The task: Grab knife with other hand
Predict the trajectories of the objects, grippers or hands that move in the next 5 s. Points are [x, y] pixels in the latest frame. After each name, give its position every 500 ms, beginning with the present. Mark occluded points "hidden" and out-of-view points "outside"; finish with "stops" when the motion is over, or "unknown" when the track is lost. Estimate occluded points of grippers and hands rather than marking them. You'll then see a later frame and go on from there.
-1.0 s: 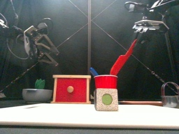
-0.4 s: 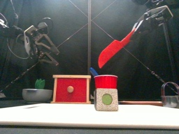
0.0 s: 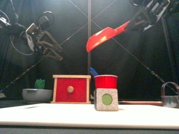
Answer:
red plastic knife: [106, 36] [103, 33] [102, 48] [97, 47] [95, 47] [95, 46] [95, 46] [95, 46] [95, 46] [96, 47] [97, 49]
robot's left gripper: [54, 49] [55, 43] [53, 40] [60, 43] [67, 49] [69, 49] [72, 48] [74, 50] [74, 50] [75, 49] [74, 48]
robot's right gripper: [129, 26] [126, 28] [124, 40] [118, 38] [118, 37] [118, 37] [118, 38] [118, 37] [118, 37] [118, 37] [119, 41]

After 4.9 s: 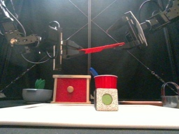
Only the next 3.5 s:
red plastic knife: [97, 49] [98, 47] [96, 47] [95, 46] [90, 56] [89, 56] [90, 56] [92, 56]
robot's left gripper: [75, 49] [72, 46] [73, 42] [70, 41] [65, 51] [63, 49] [65, 51] [66, 50]
robot's right gripper: [118, 38] [124, 43] [128, 45] [126, 37] [125, 40] [124, 47] [120, 47] [120, 47]

